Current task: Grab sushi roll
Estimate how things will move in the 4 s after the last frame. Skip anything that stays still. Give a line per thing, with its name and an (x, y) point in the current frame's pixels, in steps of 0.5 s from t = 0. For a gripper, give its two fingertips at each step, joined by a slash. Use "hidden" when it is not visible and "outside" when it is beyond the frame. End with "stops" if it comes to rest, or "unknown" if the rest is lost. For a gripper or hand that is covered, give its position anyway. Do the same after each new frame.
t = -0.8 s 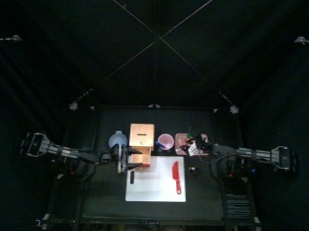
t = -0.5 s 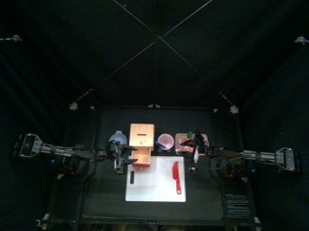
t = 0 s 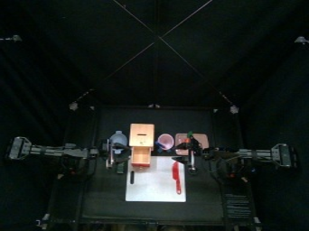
robot's left gripper: (128, 148)/(128, 160) (127, 147)/(127, 158) (129, 142)/(130, 153) (133, 139)/(135, 150) (120, 140)/(126, 147) (114, 154)/(123, 157) (118, 161)/(127, 164) (117, 164)/(126, 167) (117, 165)/(125, 167)

